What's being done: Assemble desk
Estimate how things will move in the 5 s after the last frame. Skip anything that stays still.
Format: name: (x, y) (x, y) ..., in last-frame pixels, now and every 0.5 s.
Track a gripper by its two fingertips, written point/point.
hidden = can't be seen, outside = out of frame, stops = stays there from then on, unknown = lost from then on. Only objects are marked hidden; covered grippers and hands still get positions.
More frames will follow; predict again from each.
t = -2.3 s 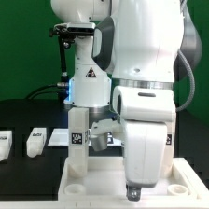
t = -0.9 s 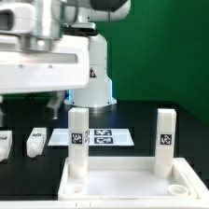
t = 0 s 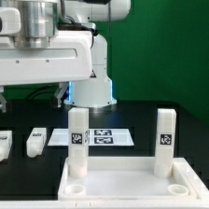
white desk leg: (37, 142) (37, 142) (37, 142) (37, 142) (37, 142) (37, 142) (45, 137) (56, 130) (53, 132) (51, 135) (48, 138)
gripper: (11, 111)/(50, 107) (12, 112)/(51, 108) (21, 112)/(55, 108) (23, 126)/(55, 121) (21, 135)/(52, 130) (25, 145)/(54, 143) (34, 147)/(51, 145) (55, 135)/(67, 132) (60, 136)/(69, 132) (68, 138)/(72, 132) (65, 135)/(62, 130)

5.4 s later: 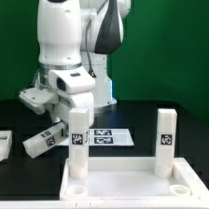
white desk leg: (46, 140) (53, 143) (53, 146) stops
gripper: (64, 135)/(58, 131) (69, 137)/(60, 132) (68, 133)/(64, 119) (60, 133)/(64, 119) (38, 131)/(57, 117) (31, 131)/(60, 123) (34, 129)/(62, 127) (32, 132)/(54, 135) (34, 130)/(56, 133) (34, 132)/(56, 136) (36, 141)/(57, 146)

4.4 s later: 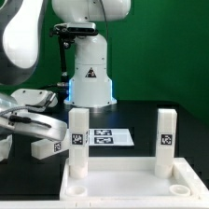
white desk leg: (53, 146) (53, 146) (54, 146) (48, 134) (42, 123) (32, 103) (34, 109) (89, 109) (145, 108) (155, 111) (181, 123)
gripper: (34, 132)/(56, 135) (35, 141)/(57, 145) (40, 142)/(54, 145) (41, 134)/(51, 134) (35, 119)/(46, 118) (21, 95)/(35, 92) (18, 91)/(35, 89) (81, 77)/(99, 74) (120, 87)/(139, 85) (145, 93)/(163, 92) (175, 103)/(194, 102)

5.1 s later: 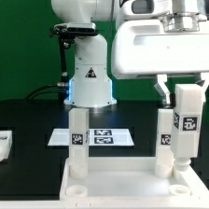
white desk leg: (187, 125) (186, 136) (184, 143) (188, 149) (188, 150) (184, 153) (184, 157) (182, 157) (181, 157) (181, 157) (183, 157)
gripper: (175, 105)/(194, 104) (175, 115)/(194, 114) (172, 123)/(190, 122) (178, 130)/(196, 129) (177, 130)/(195, 129) (173, 132)/(190, 131) (173, 140)/(190, 139) (173, 141)/(191, 140) (162, 136)/(202, 134) (166, 140)/(202, 138) (175, 138)/(194, 139)

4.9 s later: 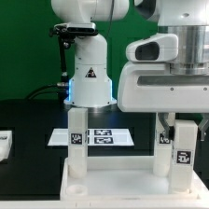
gripper: (175, 139)/(194, 139) (177, 140)/(193, 143) (181, 139)/(191, 144) (179, 139)/(196, 145) (173, 138)/outside (164, 144)/(207, 143) (175, 143)/(194, 145) (179, 143)/(191, 147) (185, 143)/(189, 149) (172, 142)/(205, 149) (167, 143)/outside

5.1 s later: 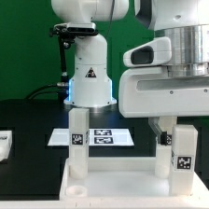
white desk leg: (183, 160) (181, 159) (181, 160) (182, 160) (183, 160) (183, 160) (184, 161) (180, 161) (175, 160) (171, 160) (170, 160)
white desk top: (127, 181) (127, 181) (127, 181) (127, 181) (127, 181) (127, 181) (127, 181) (126, 181) (123, 180) (120, 179) (119, 179)
gripper: (168, 144)/outside (174, 143)/(193, 145) (178, 143)/(191, 147) (184, 143)/(187, 149) (177, 139)/(207, 148) (169, 141)/outside (177, 141)/(196, 144) (183, 140)/(192, 146) (187, 142)/(185, 149) (183, 130)/(179, 139) (175, 119)/(171, 128)

